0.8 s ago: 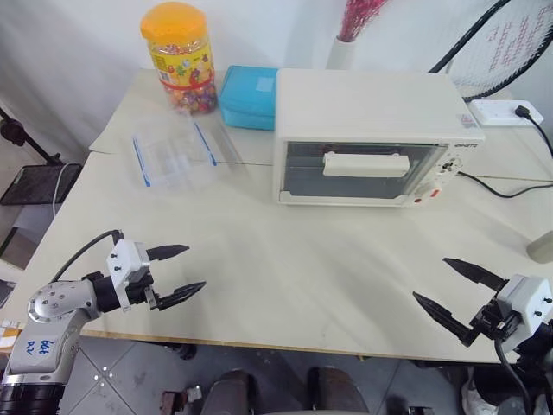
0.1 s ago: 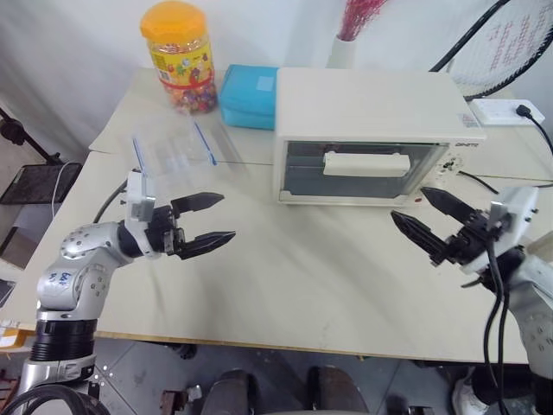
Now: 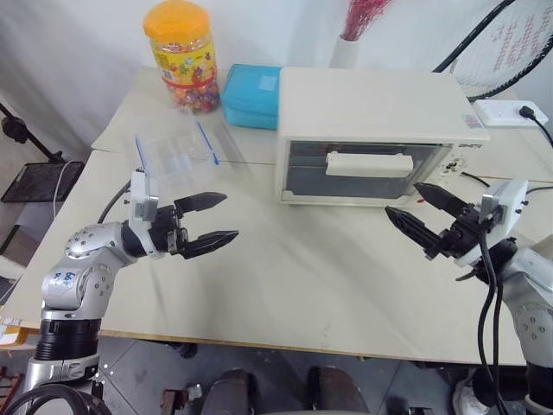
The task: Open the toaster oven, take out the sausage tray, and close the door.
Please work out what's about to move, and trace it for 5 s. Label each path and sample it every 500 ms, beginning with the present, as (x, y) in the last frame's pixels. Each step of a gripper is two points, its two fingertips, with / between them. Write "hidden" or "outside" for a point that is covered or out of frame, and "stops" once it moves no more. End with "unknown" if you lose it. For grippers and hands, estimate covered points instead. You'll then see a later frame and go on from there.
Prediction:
glass oven door with white handle: (360, 170) (363, 189) (366, 199) (361, 222) (352, 235) (346, 235) (342, 235) stops
metal baking tray: hidden (353, 138) (354, 138) (362, 139) (361, 139) (354, 138) (349, 138) (344, 138) (339, 159) (343, 186) (333, 207)
red sausage: hidden (322, 135) (323, 135) (332, 135) (330, 135) (325, 135) (319, 135) (314, 133) (317, 156) (319, 187) (309, 210)
red sausage: hidden (334, 136) (336, 136) (344, 136) (343, 136) (337, 136) (331, 136) (327, 134) (331, 157) (333, 187) (324, 209)
red sausage: hidden hidden hidden hidden hidden hidden hidden hidden (362, 153) (370, 196) (363, 222)
left gripper: (227, 196)/(239, 232) (229, 193)/(241, 221) (267, 184)/(274, 195) (300, 205)/(302, 209) (300, 223)/(305, 232) (279, 213)/(294, 237) (273, 194)/(292, 225) (293, 158)/(314, 186) (286, 156)/(306, 182) (277, 188)/(285, 199) (273, 206)/(273, 210)
right gripper: (414, 184)/(385, 207) (397, 200)/(372, 234) (391, 210)/(368, 249) (438, 245)/(408, 279) (435, 213)/(399, 247) (392, 160)/(363, 180) (362, 147)/(350, 155) (348, 146)/(346, 151) (351, 176)/(348, 181) (354, 207)/(352, 212) (345, 227)/(344, 232)

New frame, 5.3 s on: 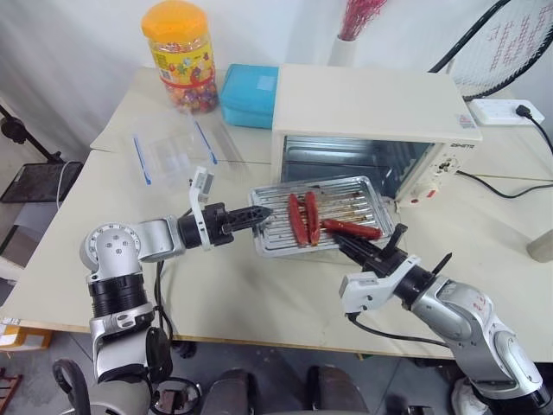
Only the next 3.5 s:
glass oven door with white handle: (342, 233) (343, 234) (345, 236) (343, 234) (344, 217) (362, 173) (368, 175) (369, 175)
metal baking tray: (321, 215) (308, 212) (254, 222) (190, 229) (173, 206) (192, 216) (262, 251) (314, 272)
red sausage: (297, 219) (279, 222) (223, 242) (168, 257) (159, 240) (172, 248) (222, 265) (264, 271)
red sausage: (312, 218) (297, 217) (246, 227) (191, 233) (177, 211) (195, 219) (254, 253) (300, 273)
red sausage: (352, 228) (338, 226) (288, 229) (230, 225) (210, 196) (226, 209) (287, 256) (334, 291)
left gripper: (273, 210)/(270, 214) (260, 216)/(257, 220) (211, 237)/(210, 242) (157, 252)/(160, 256) (145, 235)/(148, 239) (160, 239)/(163, 243) (219, 252)/(219, 256) (267, 254)/(266, 259)
right gripper: (334, 234)/(333, 239) (336, 234)/(330, 252) (373, 238)/(364, 263) (412, 249)/(410, 254) (410, 237)/(409, 241) (441, 175)/(434, 184) (457, 254)/(435, 281) (484, 283)/(451, 318)

